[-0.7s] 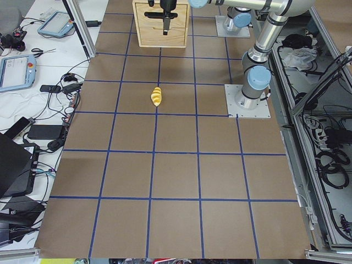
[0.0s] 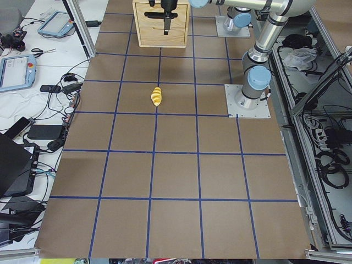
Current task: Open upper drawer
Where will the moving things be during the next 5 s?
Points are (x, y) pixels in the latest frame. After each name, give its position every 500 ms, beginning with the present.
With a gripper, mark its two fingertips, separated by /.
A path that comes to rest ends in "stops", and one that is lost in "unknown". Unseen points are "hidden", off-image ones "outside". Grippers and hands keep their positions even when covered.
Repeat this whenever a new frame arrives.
wooden upper drawer with black handle: (161, 8) (161, 8) (161, 8) (161, 8) (161, 8) (161, 8) (161, 8) (161, 11) (161, 18) (160, 25) (160, 26)
black robot gripper: (166, 35)/(166, 30) (166, 35)/(166, 31) (166, 35)/(166, 31) (163, 32)/(163, 28) (160, 29)/(160, 25) (157, 27)/(157, 23) (156, 30)/(155, 27) (155, 35)/(154, 33) (154, 42)/(153, 40) (154, 50)/(152, 47) (157, 49)/(156, 46)

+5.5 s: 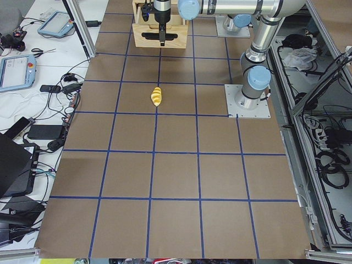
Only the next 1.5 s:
black robot gripper: (162, 46)/(162, 42) (162, 41)/(162, 37) (161, 36)/(161, 33) (161, 33)/(161, 29)

